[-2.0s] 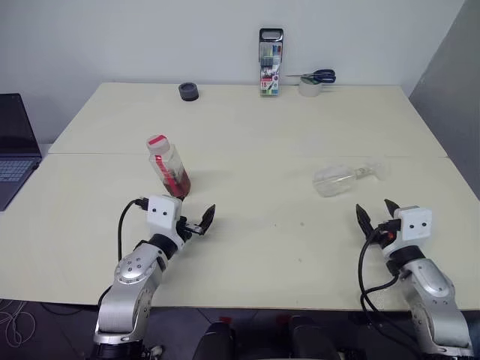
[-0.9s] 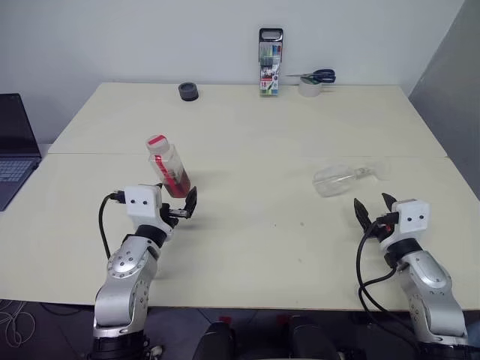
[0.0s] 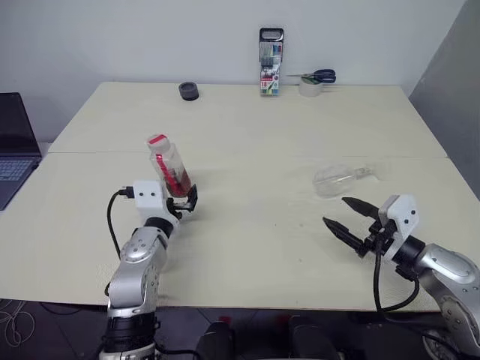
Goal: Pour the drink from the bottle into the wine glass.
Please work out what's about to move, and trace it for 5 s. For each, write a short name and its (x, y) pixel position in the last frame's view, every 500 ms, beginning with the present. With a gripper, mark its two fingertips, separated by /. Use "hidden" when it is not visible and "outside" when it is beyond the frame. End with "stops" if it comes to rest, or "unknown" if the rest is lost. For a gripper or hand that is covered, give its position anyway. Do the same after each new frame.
clear bottle with red drink: (169, 169) (169, 169) (169, 169) (169, 169) (169, 169) (169, 169) (168, 170) (225, 171) (252, 179) (279, 187) (277, 187)
bottle cap with red stripe: (157, 143) (157, 143) (161, 142) (157, 142) (157, 142) (158, 142) (155, 145) (217, 145) (248, 152) (279, 160) (278, 161)
left gripper: (161, 181)/(195, 184) (159, 171)/(194, 173) (158, 158)/(194, 160) (154, 155)/(190, 156) (151, 151)/(187, 151) (155, 152)/(181, 151) (152, 154)/(177, 154) (219, 151)/(239, 158) (253, 160)/(265, 173) (287, 169)/(292, 187) (286, 170)/(291, 188)
right gripper: (323, 218)/(341, 198) (314, 224)/(331, 203) (305, 219)/(319, 196) (301, 218)/(315, 195) (299, 217)/(313, 193) (297, 218)/(311, 194) (296, 214)/(311, 191) (314, 194)/(333, 171) (293, 180)/(313, 159) (272, 166)/(294, 146) (272, 170)/(290, 147)

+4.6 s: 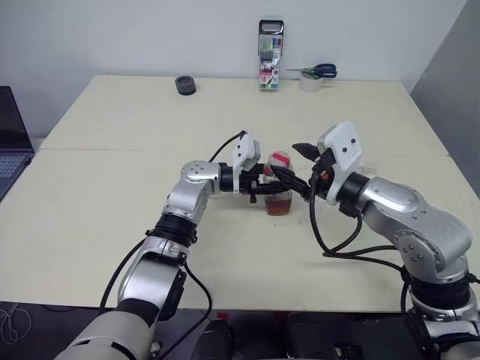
clear bottle with red drink: (279, 187) (277, 187) (275, 188) (272, 185) (272, 184) (271, 184) (272, 184) (274, 185) (271, 179) stops
right gripper: (271, 166)/(292, 146) (272, 171)/(289, 148) (274, 176)/(287, 150) (273, 167)/(293, 140) (261, 157)/(290, 139) (260, 154)/(286, 140) (260, 158)/(277, 146) (266, 168)/(280, 149) (268, 159)/(295, 143) (261, 154)/(286, 141) (261, 151)/(280, 140)

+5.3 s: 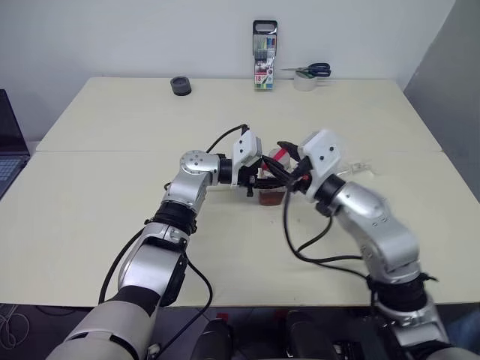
right gripper: (262, 156)/(277, 142) (258, 171)/(276, 144) (262, 163)/(286, 136) (266, 162)/(293, 136) (269, 170)/(293, 142) (265, 160)/(291, 133) (265, 157)/(291, 130) (268, 159)/(294, 133) (270, 162)/(296, 135) (270, 164)/(296, 137) (269, 163)/(293, 137)

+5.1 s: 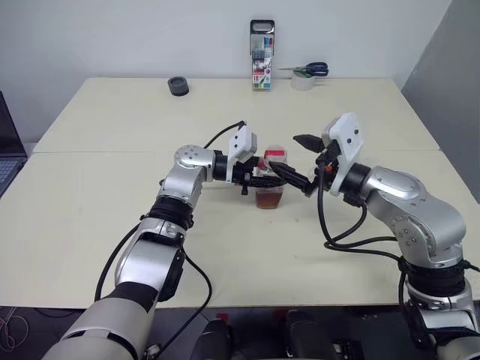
clear bottle with red drink: (271, 182) (271, 182) (271, 182) (245, 165) (207, 153) (166, 147) (148, 146) stops
bottle cap with red stripe: (275, 155) (275, 154) (281, 146) (371, 193) (377, 213) (378, 221) (378, 224) stops
left gripper: (282, 164)/(287, 182) (282, 164)/(288, 182) (282, 165)/(287, 184) (251, 147)/(262, 161) (205, 137)/(222, 146) (157, 131)/(177, 134) (136, 131)/(158, 132) (136, 135)/(164, 140) (134, 147)/(167, 154) (135, 168)/(168, 176) (169, 180)/(192, 195)
right gripper: (269, 162)/(293, 137) (265, 160)/(282, 146) (271, 154)/(287, 136) (359, 196)/(377, 190) (325, 202)/(344, 189) (273, 193)/(294, 169) (239, 190)/(259, 160) (234, 192)/(254, 162) (238, 196)/(257, 167) (251, 208)/(270, 181) (287, 200)/(306, 174)

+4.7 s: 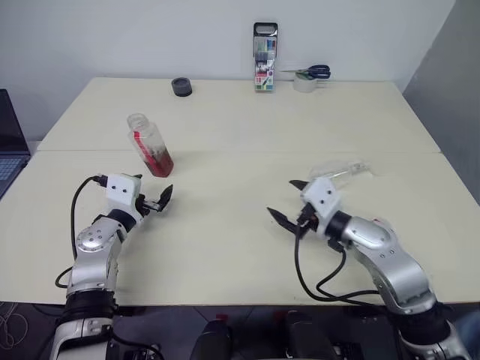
clear bottle with red drink: (150, 146) (148, 147) (146, 147) (145, 148) (142, 149) stops
bottle cap with red stripe: (382, 225) (380, 225) (379, 224) (378, 224) (374, 222) hidden hidden (371, 220) stops
clear wine glass: (341, 173) (341, 173) (341, 173) (341, 173) (334, 163) (311, 139) (287, 139) (263, 139) (236, 154) (235, 154) (239, 153)
left gripper: (142, 175)/(173, 184) (187, 183)/(206, 203) (232, 191)/(239, 221) (251, 195)/(253, 229) (251, 191)/(255, 224) (239, 190)/(247, 221) (212, 187)/(226, 214) (185, 184)/(205, 208) (178, 178)/(199, 201) (172, 172)/(194, 196) (175, 169)/(196, 193)
right gripper: (266, 207)/(289, 182) (300, 196)/(318, 169) (334, 185)/(346, 156) (346, 175)/(353, 154) (340, 165)/(344, 153) (311, 153)/(321, 147) (281, 154)/(294, 151) (251, 155)/(266, 155) (232, 169)/(245, 166) (226, 172)/(244, 164) (221, 176)/(247, 161)

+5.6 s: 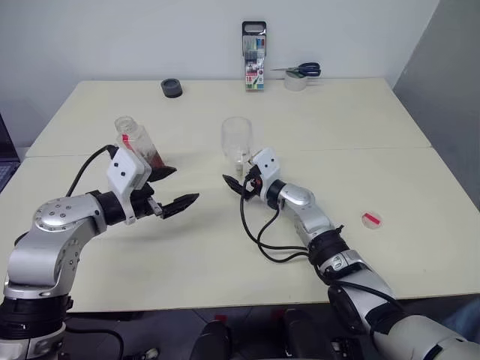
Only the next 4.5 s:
clear bottle with red drink: (140, 148) (140, 148) (146, 147) (149, 146) (149, 146) (149, 146) (153, 146) (197, 127) (208, 107) (208, 98)
left gripper: (178, 169)/(199, 193) (177, 183)/(202, 202) (141, 188)/(171, 198) (124, 169)/(156, 177) (132, 153)/(162, 165) (133, 142)/(164, 154) (141, 138)/(164, 147) (185, 124)/(206, 130) (206, 94)/(215, 115) (211, 86)/(212, 110)
right gripper: (222, 175)/(249, 159) (249, 189)/(270, 170) (256, 211)/(274, 185) (247, 217)/(265, 185) (243, 212)/(261, 179) (243, 210)/(261, 177) (247, 205)/(266, 173) (267, 182)/(293, 154) (272, 171)/(300, 145) (265, 171)/(293, 145)

